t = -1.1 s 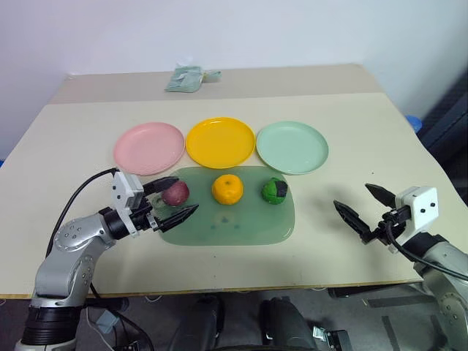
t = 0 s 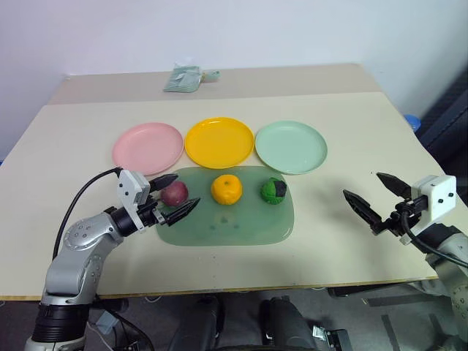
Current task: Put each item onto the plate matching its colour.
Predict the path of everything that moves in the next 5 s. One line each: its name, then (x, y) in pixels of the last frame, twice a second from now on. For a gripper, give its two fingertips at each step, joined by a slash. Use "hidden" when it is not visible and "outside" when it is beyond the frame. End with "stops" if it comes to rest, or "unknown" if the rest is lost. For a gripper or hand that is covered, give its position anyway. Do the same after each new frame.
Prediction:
purple round fruit: (174, 193) (174, 193) (174, 193) (174, 193) (174, 192) (170, 181) (143, 144) (140, 153) hidden (140, 153) (140, 153)
yellow-orange citrus fruit: (227, 189) (227, 189) (227, 189) (227, 189) (227, 189) (227, 189) (227, 189) (227, 189) (227, 189) (227, 170) (228, 147)
left gripper: (178, 175)/(200, 197) (170, 173)/(196, 188) (161, 171)/(189, 181) (156, 175)/(185, 187) (159, 186)/(187, 197) (157, 179)/(180, 186) (132, 144)/(154, 146) (127, 148)/(157, 149) (163, 140)/(195, 148) (192, 141)/(220, 151) (205, 132)/(233, 139)
right gripper: (376, 173)/(343, 189) (336, 169)/(314, 195) (296, 163)/(284, 197) (291, 154)/(277, 187) (290, 151)/(276, 184) (292, 147)/(276, 178) (295, 137)/(276, 167) (292, 128)/(271, 155) (290, 126)/(268, 154) (300, 132)/(276, 159) (309, 136)/(284, 161)

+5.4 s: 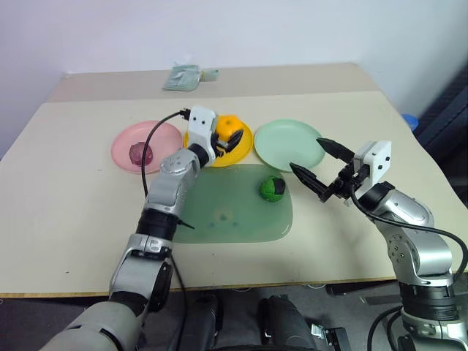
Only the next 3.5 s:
yellow-orange citrus fruit: (228, 129) (221, 137) (222, 138) (223, 139) (223, 139) (220, 138) stops
green ball with black patch: (273, 189) (273, 189) (273, 188) (277, 178) (286, 155) (296, 139) (303, 144) (308, 148)
left gripper: (215, 124)/(243, 129) (207, 126)/(235, 128) (205, 138)/(230, 151) (204, 164)/(221, 191) (200, 168)/(218, 195) (197, 166)/(219, 191) (189, 169)/(212, 192) (183, 171)/(205, 194)
right gripper: (316, 138)/(290, 163) (316, 135)/(289, 159) (303, 147)/(278, 171) (287, 159)/(267, 180) (295, 144)/(275, 158) (302, 132)/(285, 143) (316, 137)/(294, 153) (331, 151)/(306, 172)

